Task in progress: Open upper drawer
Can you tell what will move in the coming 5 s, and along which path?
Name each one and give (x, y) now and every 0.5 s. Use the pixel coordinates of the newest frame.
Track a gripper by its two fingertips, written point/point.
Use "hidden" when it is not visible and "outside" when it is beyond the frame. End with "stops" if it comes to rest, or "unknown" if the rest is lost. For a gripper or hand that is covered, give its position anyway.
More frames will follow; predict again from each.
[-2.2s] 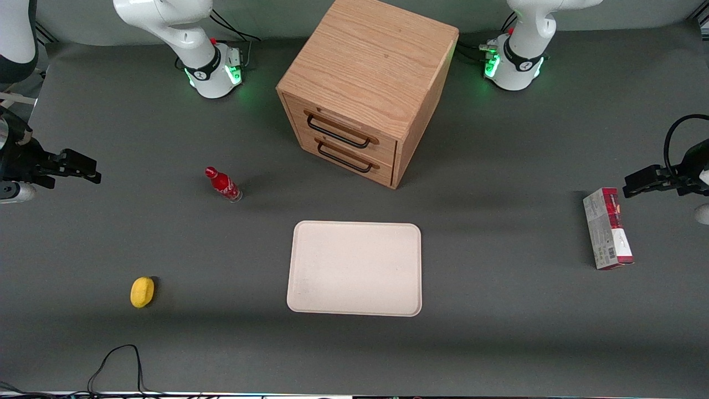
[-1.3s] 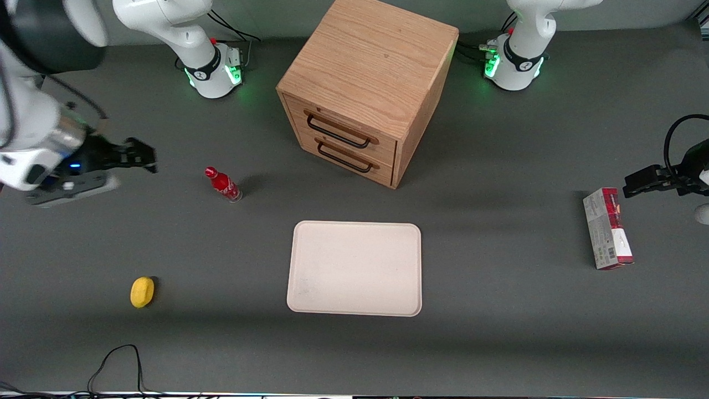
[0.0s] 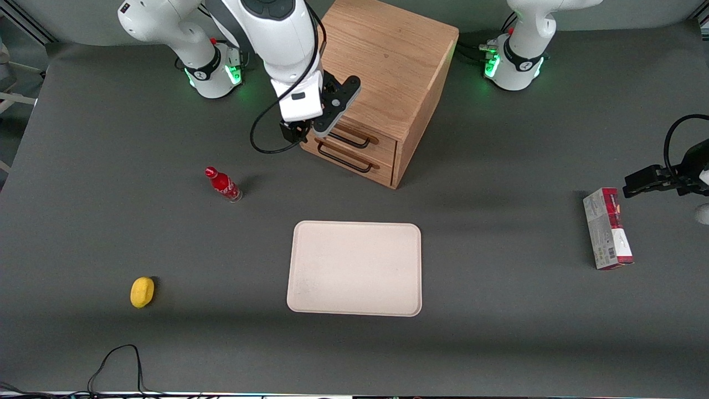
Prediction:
wooden upper drawer with black handle: (362, 90) (362, 90) (362, 90) (362, 90) (362, 90) (362, 90) (361, 92) (356, 101) (348, 115) (337, 136) (329, 151)
gripper: (304, 139)/(328, 109) (305, 144)/(325, 110) (307, 147)/(325, 114) (314, 152)/(332, 121) (317, 160)/(334, 129) (319, 165)/(337, 135) (321, 169)/(338, 139) (313, 179)/(332, 150) (303, 202)/(322, 173) (286, 223)/(306, 193) (275, 237)/(295, 207)

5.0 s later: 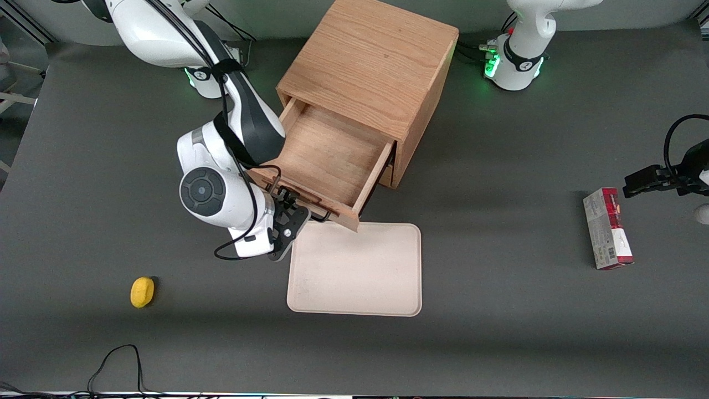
wooden upper drawer with black handle: (329, 151) (325, 158) (320, 166) stops
gripper: (275, 237)/(295, 207) (270, 244)/(290, 214) (259, 251)/(281, 222) (260, 253)/(282, 224) (262, 257)/(284, 227) (255, 257)/(279, 226) (218, 225)/(250, 193) (152, 196)/(195, 174) (77, 190)/(121, 180) (57, 191)/(99, 185) (60, 191)/(102, 185)

